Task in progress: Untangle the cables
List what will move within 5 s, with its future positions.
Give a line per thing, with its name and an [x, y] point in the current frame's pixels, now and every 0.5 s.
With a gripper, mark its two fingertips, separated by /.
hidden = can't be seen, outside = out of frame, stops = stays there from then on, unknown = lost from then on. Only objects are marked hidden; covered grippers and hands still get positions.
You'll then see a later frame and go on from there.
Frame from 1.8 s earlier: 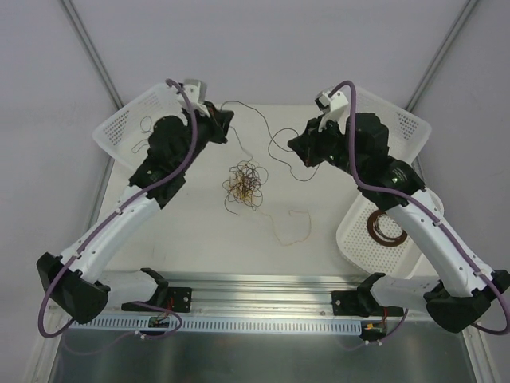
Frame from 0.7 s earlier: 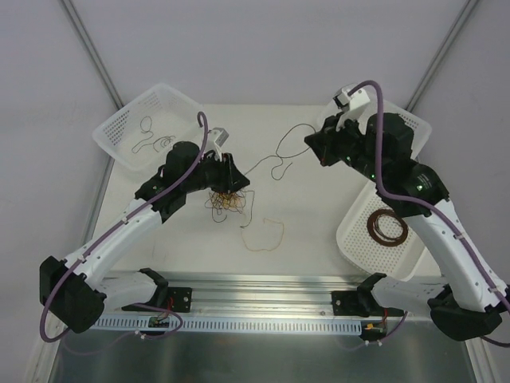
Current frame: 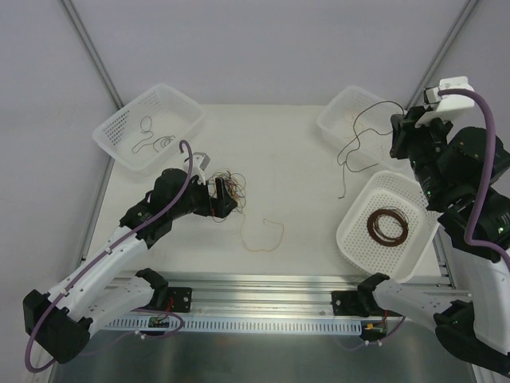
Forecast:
thin brown cable: [364, 142] [399, 163] [390, 182] [380, 202] [378, 214] [378, 218] stops
robot's left gripper: [212, 197]/[236, 202] [195, 203]/[222, 207] [191, 210]/[218, 213] [188, 212]/[215, 216] [186, 215]/[212, 221] [187, 216]/[213, 222] [186, 216]/[212, 222] [188, 209]/[215, 210] [214, 177]/[235, 180] [226, 181]/[235, 190] [226, 193]/[231, 199]
robot's right gripper: [397, 115]/[397, 115] [427, 141]/[427, 141] [409, 170]/[409, 170] [404, 197]/[404, 197] [400, 221]/[400, 221] [405, 221]/[407, 225] [389, 183]/[409, 199] [303, 172]/[325, 172] [286, 192]/[306, 188] [286, 194]/[306, 188] [285, 196]/[305, 190]

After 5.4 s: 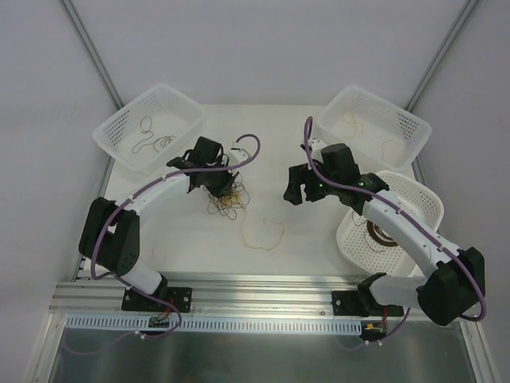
thin brown cable: [229, 191] [239, 177] [240, 195] [243, 205] [240, 197] [241, 175] [273, 147] [323, 148] [366, 192] [368, 214] [367, 218]
tangle of dark and yellow cables: [228, 194] [238, 181] [240, 200] [243, 210] [243, 214] stops
thin yellow cable: [261, 231] [270, 219] [274, 233] [274, 244] [270, 250] [262, 257] stops
thin black cable: [228, 193] [237, 180] [238, 199] [241, 209] stops
thin black cable: [228, 194] [237, 181] [239, 200] [242, 209] [242, 213] stops
robot's left gripper: [230, 192]/[230, 193] [232, 171]/[232, 171] [236, 187]/[236, 188] [238, 192]/[238, 193] [236, 193]/[237, 194] [207, 183]/[227, 194] [203, 190]/[226, 205] [186, 190]/[214, 198] [173, 198]/[202, 204] [173, 202]/[202, 209] [182, 205]/[209, 213]
robot's right gripper: [285, 196]/[304, 190] [278, 196]/[296, 189] [258, 183]/[272, 172] [243, 194]/[251, 182] [244, 191]/[244, 191] [252, 155]/[252, 155] [269, 126]/[269, 126] [345, 135]/[345, 135] [386, 195]/[386, 195] [385, 209]/[396, 220] [345, 193]/[369, 200]

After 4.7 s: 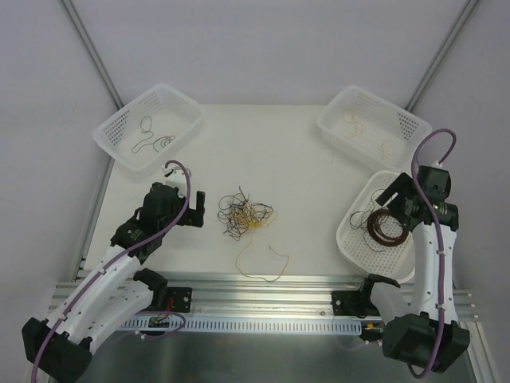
tangle of dark and yellow cables: [244, 215] [244, 215] [244, 215] [244, 215] [244, 215] [244, 215] [244, 215] [244, 215] [244, 215] [254, 207] [259, 207]
thin yellow cable: [261, 259] [261, 259] [261, 259] [262, 258] [285, 226] [289, 225] [280, 240] [272, 254] [270, 258] stops
thin black cable: [241, 212] [241, 212] [241, 212] [241, 212] [241, 212] [241, 212] [241, 212] [241, 212] [241, 211] [247, 190] [250, 179]
thin black cable: [242, 215] [242, 215] [242, 215] [242, 215] [242, 215] [242, 215] [242, 215] [242, 215] [242, 215] [252, 206] [255, 206]
robot's left gripper: [175, 202]/[203, 209] [187, 207]/[213, 215] [187, 207]/[213, 215] [186, 207]/[213, 215] [186, 207]/[213, 215] [189, 207]/[216, 211] [209, 185]/[234, 179] [232, 187]/[247, 184] [242, 191]/[243, 191] [248, 155]/[249, 155] [247, 141]/[248, 141]
robot's right gripper: [380, 202]/[400, 219] [305, 206]/[327, 203] [274, 251]/[289, 238] [274, 252]/[274, 252] [292, 179]/[292, 179] [287, 177]/[304, 172] [296, 182]/[322, 173] [296, 205]/[321, 197] [282, 203]/[305, 196] [266, 195]/[287, 191] [249, 183]/[268, 182]

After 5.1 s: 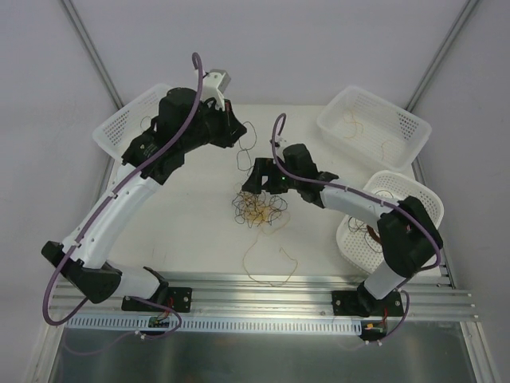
tangle of dark and yellow cables: [259, 207] [271, 200] [296, 198] [296, 200] [296, 200] [296, 200] [296, 200] [295, 200] stops
thin yellow cable: [268, 260] [269, 252] [272, 234] stops
thin black cable: [250, 177] [229, 150] [194, 122] [203, 179] [213, 202] [213, 203] [213, 203] [213, 203] [213, 194] [206, 186] [204, 200]
thin black cable: [255, 207] [264, 197] [287, 190] [286, 193] stops
robot's left gripper: [245, 128]/[246, 129] [177, 80]/[179, 80] [111, 61]/[113, 61] [171, 150]/[172, 150] [172, 186]/[198, 185] [232, 177]/[255, 169] [255, 181]/[268, 171] [264, 182]/[264, 182] [249, 165]/[250, 164] [208, 138]/[209, 137] [206, 184]/[207, 184]
robot's right gripper: [243, 188]/[262, 187] [262, 197]/[278, 200] [292, 191]/[305, 195] [278, 185]/[299, 186] [282, 186]/[305, 181] [295, 184]/[320, 179] [299, 193]/[325, 189] [288, 192]/[312, 190] [286, 207]/[303, 209] [296, 204]/[307, 205] [288, 193]/[311, 193]

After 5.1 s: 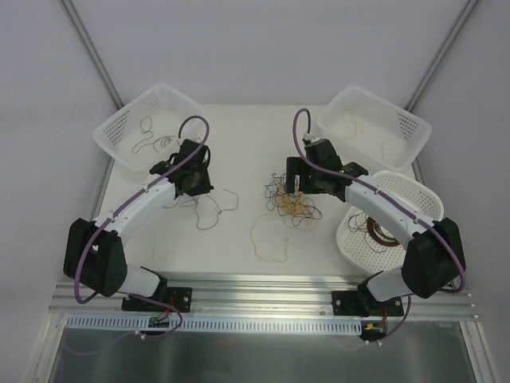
thin black cable: [204, 205] [206, 206] [207, 207] [207, 207] [208, 206] [207, 176] [197, 110] [164, 112] [164, 123] stops
robot's left gripper: [207, 190]/[208, 190] [199, 209]/[212, 205] [192, 209]/[218, 200] [210, 203]/[234, 209] [228, 195]/[235, 196] [233, 164]/[234, 164] [187, 58]/[188, 57] [146, 66]/[147, 65] [135, 112]/[153, 94] [155, 126]/[178, 110] [223, 174]/[246, 173]
robot's right gripper: [286, 188]/[311, 188] [287, 197]/[311, 193] [289, 204]/[312, 199] [285, 206]/[308, 200] [288, 207]/[311, 199] [293, 206]/[316, 198] [296, 202]/[320, 194] [299, 202]/[323, 193] [304, 203]/[329, 195] [300, 202]/[324, 194] [294, 200]/[317, 196]

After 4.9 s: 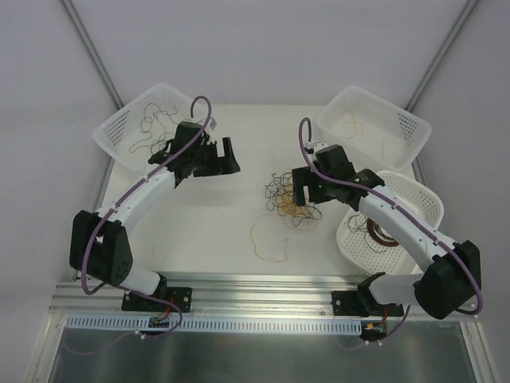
tangle of dark and yellow cables: [292, 199] [292, 199] [292, 198] [288, 196] [260, 188] [224, 179] [246, 184] [272, 204] [278, 212] [293, 213] [307, 212]
thin yellow cable: [269, 235] [269, 235] [269, 234] [269, 234] [247, 225] [205, 213] [228, 216] [263, 239] [271, 247] [268, 236] [274, 232]
thin black cable: [283, 192] [283, 192] [282, 190] [276, 183] [243, 169] [224, 161] [250, 165] [257, 189] [256, 191] [236, 169] [207, 159]
robot's left gripper: [215, 171]/[239, 168] [260, 183]/[274, 187] [270, 191]/[271, 191] [264, 175]/[265, 175] [209, 142]/[209, 141] [211, 140]/[212, 140] [261, 123]/[262, 123] [251, 174]/[252, 174] [241, 170]/[242, 170] [195, 135]/[196, 135] [117, 112]/[118, 112]
robot's right gripper: [294, 199]/[317, 194] [296, 204]/[319, 203] [295, 203]/[317, 203] [293, 209]/[305, 209] [305, 208]/[305, 208] [299, 201]/[309, 202] [287, 181]/[306, 181] [273, 190]/[293, 187] [268, 206]/[282, 204] [292, 207]/[297, 207] [310, 206]/[315, 207]

